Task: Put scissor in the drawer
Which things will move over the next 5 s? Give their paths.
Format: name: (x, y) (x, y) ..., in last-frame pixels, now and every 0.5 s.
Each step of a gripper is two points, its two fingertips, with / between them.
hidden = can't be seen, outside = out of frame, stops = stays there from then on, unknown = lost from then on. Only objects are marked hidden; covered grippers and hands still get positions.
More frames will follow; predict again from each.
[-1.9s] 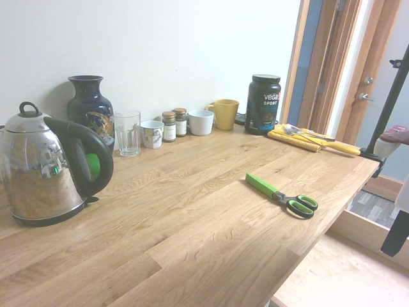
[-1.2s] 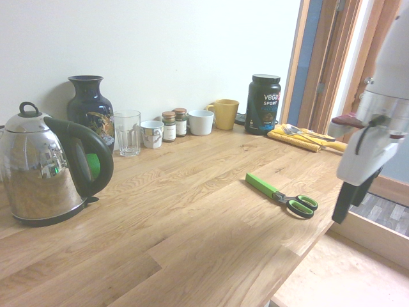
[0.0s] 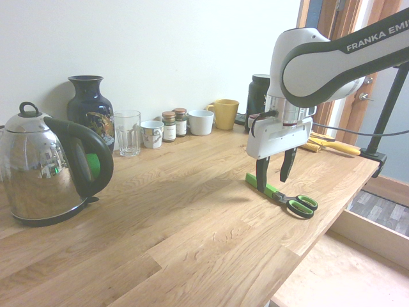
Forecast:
green and black scissors: (282, 198) (281, 198) (279, 198) (277, 198) (271, 195) (265, 192) (259, 191) (251, 197) stops
robot gripper: (261, 191)/(282, 181) (261, 194)/(278, 185) (261, 196)/(273, 188) (261, 195)/(269, 189) (262, 180)/(269, 175) (264, 165)/(268, 162) (265, 152)/(268, 151) (268, 149)/(271, 148) (262, 160)/(267, 158) (240, 180)/(254, 177) (238, 189)/(262, 182)

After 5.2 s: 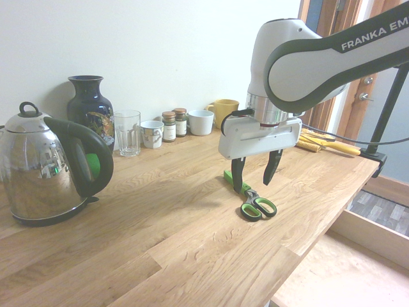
green and black scissors: (251, 197) (251, 197) (251, 197) (252, 197) (252, 195) (244, 189) (238, 176) (246, 165) (279, 180) (325, 204) (372, 223)
robot gripper: (238, 193)/(266, 185) (243, 199)/(270, 190) (246, 199)/(270, 190) (251, 198)/(265, 193) (252, 197)/(260, 194) (245, 191)/(250, 189) (238, 180)/(243, 178) (247, 169)/(252, 167) (280, 183)/(286, 180) outside outside

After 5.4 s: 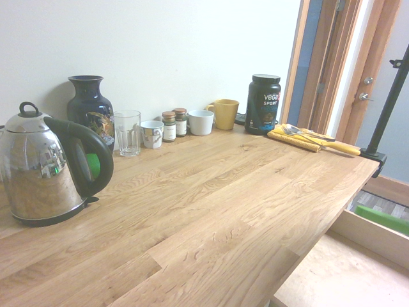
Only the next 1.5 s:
green and black scissors: (408, 238) (408, 271) (408, 294) (390, 298)
robot gripper: outside outside (408, 298)/(408, 295) (392, 304)/(396, 301)

